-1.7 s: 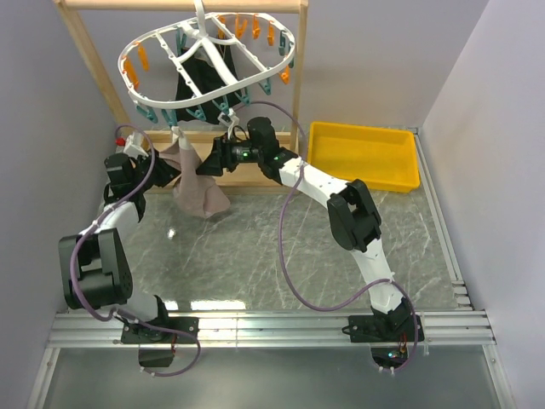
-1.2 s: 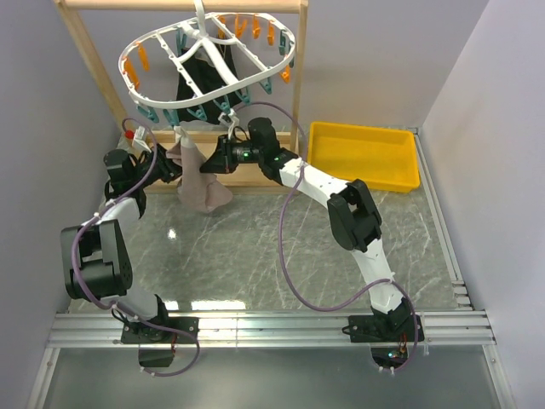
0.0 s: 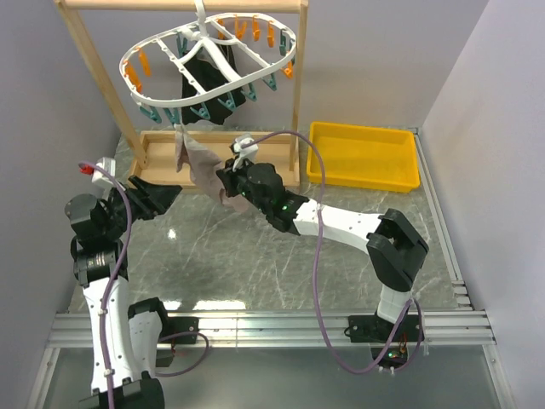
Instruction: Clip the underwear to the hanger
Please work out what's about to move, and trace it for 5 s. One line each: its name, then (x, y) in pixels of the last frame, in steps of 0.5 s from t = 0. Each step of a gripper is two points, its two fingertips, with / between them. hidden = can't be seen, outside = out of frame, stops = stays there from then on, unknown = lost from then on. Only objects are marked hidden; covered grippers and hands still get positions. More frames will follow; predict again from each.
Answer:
pink underwear: (209, 172) (184, 168) (196, 165) (193, 164) (201, 172) (204, 173) (202, 172) (209, 170) (209, 163) (218, 161) (212, 169)
robot's left gripper: (166, 190)/(179, 186) (187, 174)/(199, 169) (194, 168)/(207, 162) (202, 164)/(202, 164) (205, 165)/(205, 165) (208, 162)/(208, 162) (209, 163)/(209, 163) (196, 163)/(203, 161) (194, 187)/(195, 187) (223, 182)/(223, 182) (233, 166)/(233, 165)
robot's right gripper: (217, 171)/(217, 171) (204, 173)/(204, 173) (198, 178)/(198, 178) (193, 192)/(205, 177) (223, 174)/(231, 160) (229, 184)/(233, 180) (225, 168)/(226, 166) (233, 164)/(233, 164) (249, 156)/(249, 156) (239, 173)/(239, 173) (223, 205)/(223, 205)

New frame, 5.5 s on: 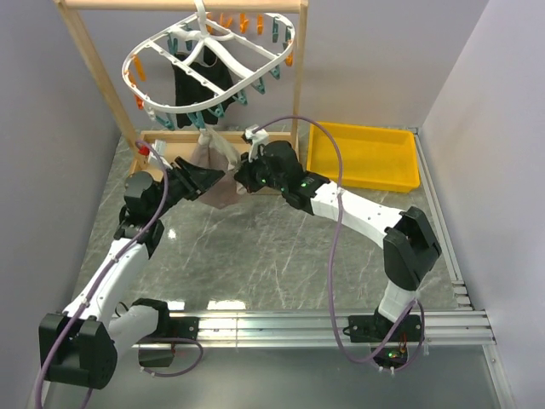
pink underwear: (216, 169) (204, 174) (204, 174) (204, 173) (205, 173) stops
robot's left gripper: (217, 175)/(223, 172) (198, 179)/(204, 177) (196, 180)/(203, 178) (195, 178)/(203, 177) (194, 172)/(202, 173) (200, 168)/(208, 173) (210, 157)/(220, 164) (239, 148)/(254, 158) (235, 126)/(258, 134) (230, 110)/(251, 116) (241, 104)/(244, 105)
robot's right gripper: (235, 177)/(235, 177) (231, 179)/(231, 179) (220, 185)/(222, 184) (219, 198)/(227, 192) (217, 204)/(223, 197) (234, 169)/(241, 161) (259, 123)/(268, 117) (255, 103)/(266, 96) (266, 96)/(277, 90) (273, 94)/(283, 88) (274, 94)/(284, 88)

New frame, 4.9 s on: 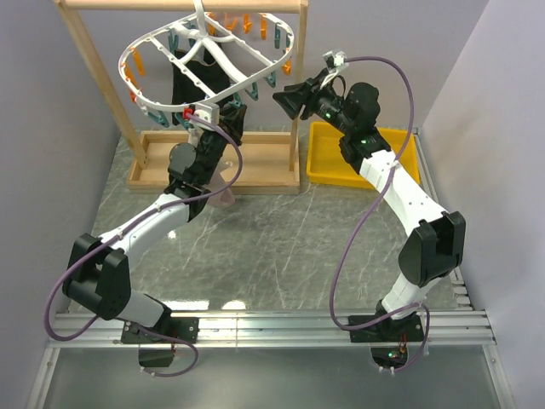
pink underwear: (209, 173) (202, 173) (192, 176) (193, 171) (183, 175) (187, 170) stops
black underwear: (200, 87) (204, 87) (208, 85) (209, 84) (215, 84) (215, 83) (215, 83) (215, 82) (216, 82) (216, 82) (208, 81)
robot's left gripper: (240, 103)/(245, 105) (233, 104)/(236, 105) (229, 111)/(231, 113) (223, 115)/(225, 117) (219, 117)/(222, 119) (217, 119)/(219, 121) (216, 119)/(218, 122) (215, 130)/(223, 140) (224, 166)/(228, 186) (237, 175)/(238, 199) (237, 154)/(240, 178)
robot's right gripper: (275, 94)/(284, 88) (255, 103)/(267, 92) (237, 104)/(249, 91) (215, 105)/(229, 90) (205, 117)/(220, 103) (200, 115)/(218, 103) (201, 110)/(208, 106) (206, 102)/(206, 102) (205, 102)/(207, 101) (204, 102)/(207, 101) (215, 90)/(218, 89)

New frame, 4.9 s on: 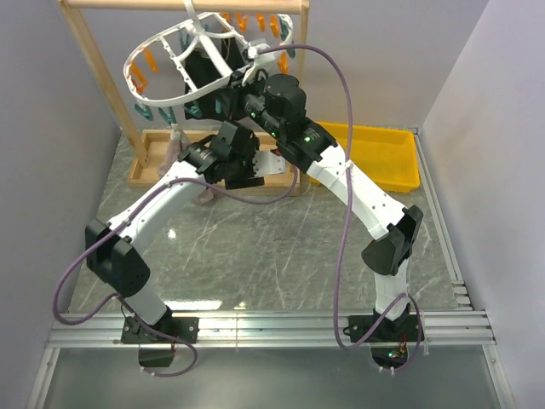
white clip hanger: (209, 59) (178, 65) (191, 62) (202, 61) stops
black underwear: (215, 80) (160, 90) (182, 87) (206, 82) (200, 82) (210, 80) (204, 84) stops
robot's left gripper: (237, 155)/(240, 179) (235, 162)/(237, 186) (231, 161)/(234, 185) (218, 152)/(222, 175) (206, 148)/(209, 173) (195, 147)/(198, 172) (203, 138)/(207, 164) (201, 139)/(205, 164) (192, 143)/(196, 165) (182, 158)/(184, 170) (190, 171)/(190, 171)
robot's right gripper: (213, 92)/(216, 91) (205, 97)/(208, 96) (205, 98)/(208, 96) (205, 103)/(208, 101) stops

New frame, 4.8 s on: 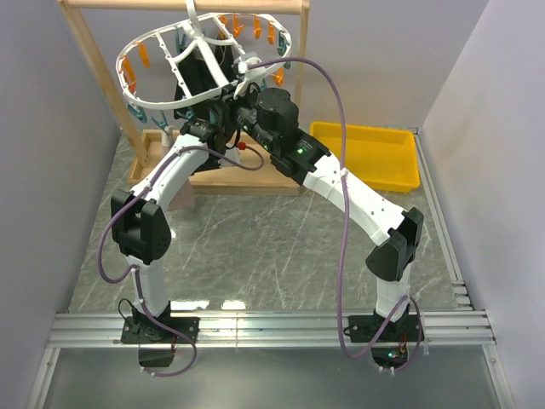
pink underwear: (175, 173) (182, 176) (191, 179) (198, 175) (198, 167) (197, 164) (196, 161) (194, 159) (196, 158) stops
robot's left gripper: (181, 166)/(181, 167) (204, 183)/(204, 183) (214, 182)/(214, 182) (210, 161)/(210, 161) (196, 140)/(196, 140) (197, 135)/(197, 135) (198, 126)/(198, 126) (197, 119)/(197, 119) (199, 117)/(199, 117) (201, 114)/(201, 114) (203, 112)/(203, 112)

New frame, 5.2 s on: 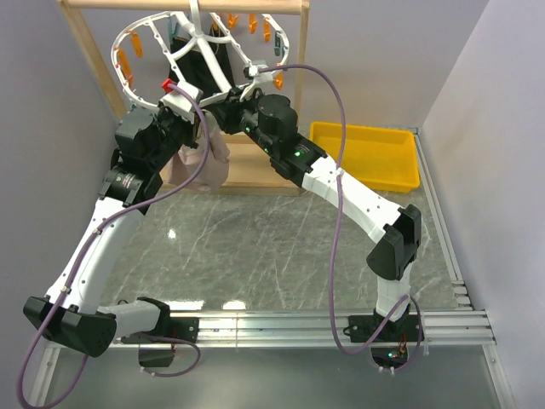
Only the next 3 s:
pink underwear: (198, 155) (199, 155) (194, 152) (211, 153) stops
robot's left gripper: (202, 110)/(202, 110) (202, 111)/(202, 111) (202, 111)/(202, 111) (205, 115)/(207, 116) (205, 123)/(226, 141) (197, 138)/(224, 160) (165, 170)/(197, 182)
robot's right gripper: (211, 106)/(214, 105) (207, 109)/(216, 107) (206, 112)/(220, 109) (210, 113)/(231, 107) (230, 136)/(252, 122) (267, 156)/(290, 136) (324, 178)/(351, 163)

